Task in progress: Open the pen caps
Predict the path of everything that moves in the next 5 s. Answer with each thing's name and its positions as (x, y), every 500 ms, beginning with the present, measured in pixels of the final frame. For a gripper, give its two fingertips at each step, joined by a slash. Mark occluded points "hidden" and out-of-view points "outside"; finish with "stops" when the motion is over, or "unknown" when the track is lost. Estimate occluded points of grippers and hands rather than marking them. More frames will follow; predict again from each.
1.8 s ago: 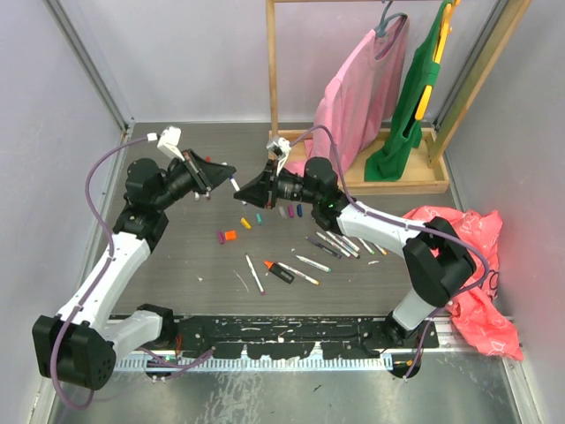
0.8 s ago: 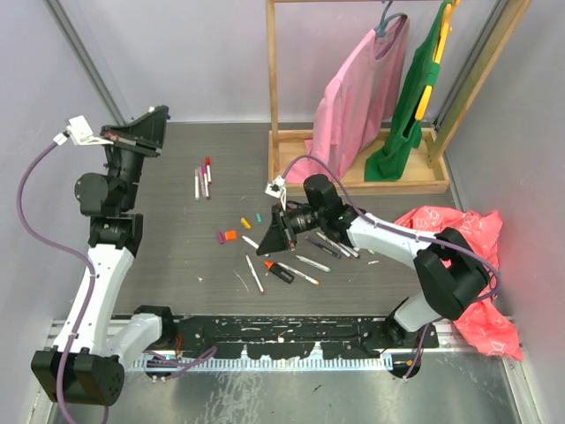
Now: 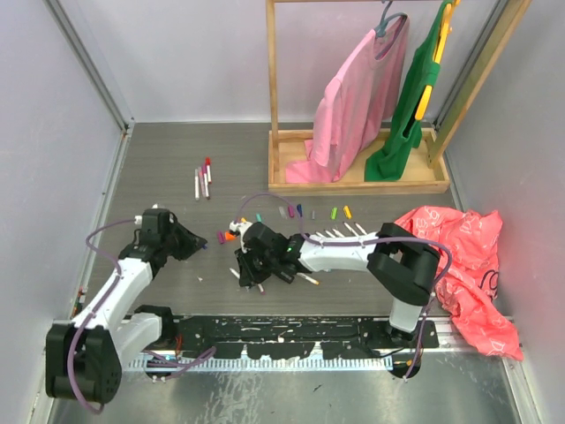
robot's left gripper: (203, 245)/(204, 243) (205, 253)/(208, 251) (207, 248)/(212, 243) (204, 248)/(211, 240) (196, 246)/(206, 236) (191, 237)/(210, 223) (188, 203)/(207, 192) (191, 184)/(199, 181) (193, 188)/(200, 185) stops
robot's right gripper: (242, 283)/(244, 281) (245, 281)/(248, 280) (244, 280)/(247, 278) (242, 280)/(247, 277) (239, 282)/(249, 273) (232, 274)/(240, 264) (270, 232)/(273, 220) (276, 233)/(278, 221) stops

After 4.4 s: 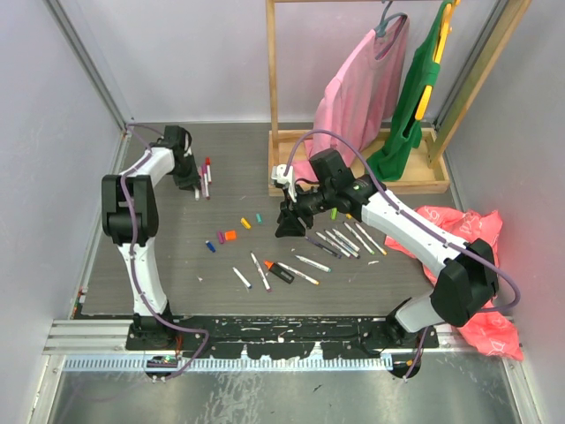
white marker with grey tip: (197, 185) (195, 185) (194, 185) (194, 187) (210, 195) (250, 212) (279, 223) (285, 226) (292, 228) stops
grey pen cap: hidden hidden hidden hidden (205, 178) (247, 193) (276, 203) (282, 206) (288, 208) stops
robot's left gripper: (194, 190)/(199, 188) (192, 189)/(198, 188) (193, 189)/(195, 188) (187, 198)/(189, 198) (205, 195)/(207, 194) (256, 212)/(257, 213) (280, 224)/(281, 225) (289, 228)/(290, 229) (293, 232)/(294, 232) (292, 231)/(294, 232) (291, 238)/(302, 246)
robot's right gripper: (276, 235)/(277, 223) (276, 235)/(277, 223) (276, 235)/(277, 223) (277, 235)/(278, 223) (291, 223)/(292, 211) (298, 220)/(298, 203) (296, 220)/(295, 206) (291, 221)/(291, 210) (288, 222)/(288, 215) stops

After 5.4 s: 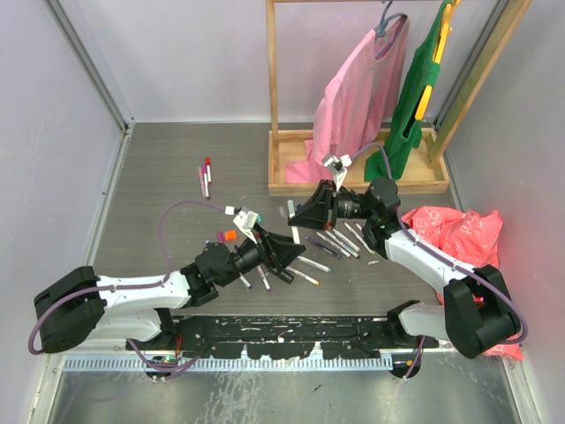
white marker with grey tip: (294, 225) (293, 225) (292, 225) (291, 225) (292, 226) (293, 229) (293, 228) (290, 229) (277, 239) (253, 261) (225, 288)
robot's left gripper: (297, 239)/(304, 245) (301, 239)/(302, 240) (300, 236)/(301, 237) (288, 234)/(299, 244) (266, 199)/(275, 211) (284, 201)/(291, 206) (292, 205)/(293, 205) (286, 191)/(287, 192) (214, 117)/(215, 117) (201, 211)/(202, 210) (190, 228)/(192, 226)
robot's right gripper: (288, 220)/(288, 218) (288, 221)/(287, 218) (284, 226)/(283, 222) (283, 229)/(283, 227) (283, 231)/(283, 229) (284, 233)/(283, 231) (284, 233)/(284, 230) (281, 226)/(281, 224) (275, 238)/(274, 236) (248, 264)/(249, 262) (222, 296)/(225, 293)

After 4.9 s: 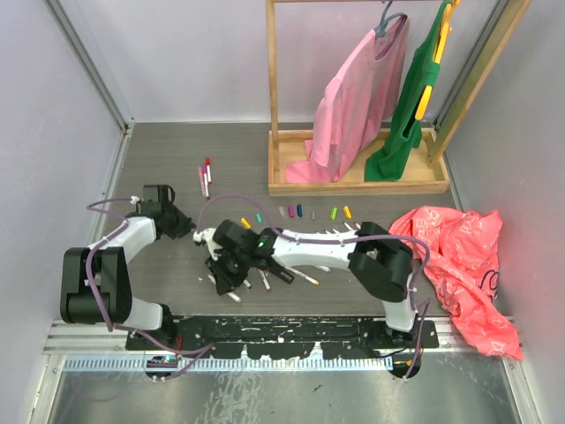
robot's left gripper: (191, 229)/(192, 227) (187, 238)/(189, 236) (188, 246)/(192, 242) (189, 248)/(193, 243) (185, 244)/(192, 236) (185, 222)/(203, 205) (190, 187)/(203, 180) (197, 188)/(205, 185) (198, 185)/(205, 183) (200, 185)/(202, 185) (196, 174)/(197, 174)
robot's right gripper: (220, 291)/(223, 288) (230, 289)/(232, 286) (229, 281)/(233, 277) (229, 281)/(233, 276) (225, 280)/(230, 273) (229, 257)/(231, 250) (273, 237)/(277, 218) (277, 232)/(281, 216) stops

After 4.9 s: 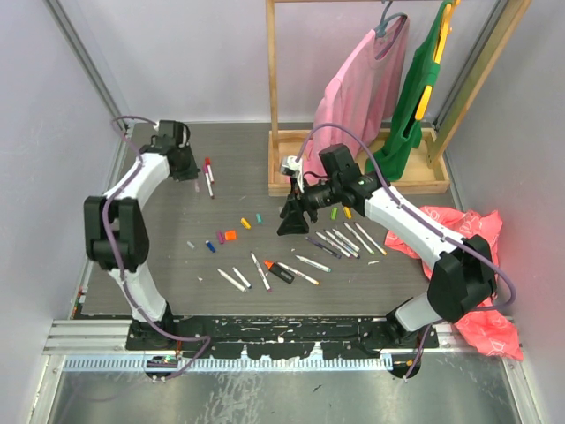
pink highlighter pen: (196, 178) (223, 195) (244, 213) (263, 218) (274, 220) (275, 220) stops
translucent pink pen cap: hidden (220, 176) (239, 193) (256, 197) (267, 199) (269, 199) (269, 198) (269, 199) (268, 200) (269, 200) (263, 187)
robot's left gripper: (195, 177)/(197, 177) (222, 196)/(223, 195) (244, 214)/(245, 214) (263, 219)/(264, 219) (275, 219)/(276, 220) (278, 219)/(279, 220) (263, 211)/(271, 215) (259, 195)/(270, 197) (270, 202)/(275, 202) stops
robot's right gripper: (278, 232)/(280, 216) (290, 225)/(291, 208) (293, 223)/(293, 207) (291, 227)/(290, 212) (279, 237)/(278, 221) (273, 236)/(273, 232) (272, 234)/(273, 232) (273, 236)/(273, 234) (274, 238)/(274, 236) (274, 238)/(275, 231) (276, 226)/(276, 225)

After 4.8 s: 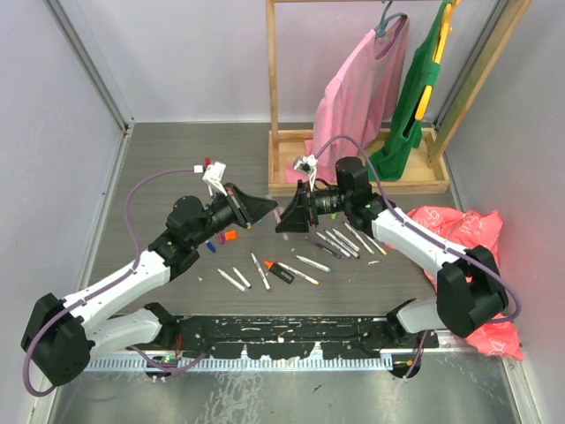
pink highlighter pen: (278, 219) (276, 211) (279, 223) (261, 217) (226, 204) (207, 210) stops
translucent pink pen cap: (270, 200) (247, 161) (204, 146) hidden hidden (174, 198) stops
robot's left gripper: (274, 202)/(275, 202) (252, 164)/(253, 164) (201, 126)/(202, 125) (195, 190)/(196, 189) (177, 200)/(178, 199) (173, 200)/(174, 198) (173, 201)/(177, 196) (173, 201)/(178, 195) (177, 198)/(185, 187) (190, 189)/(201, 181) (202, 181)/(211, 178)
robot's right gripper: (275, 229)/(276, 222) (272, 216)/(273, 215) (275, 231)/(276, 230) (267, 223)/(268, 221) (221, 204)/(223, 202) (204, 215)/(206, 213) (206, 218)/(209, 216) (203, 218)/(211, 213) (201, 211)/(212, 204) (245, 229)/(249, 217) (273, 234)/(275, 222)

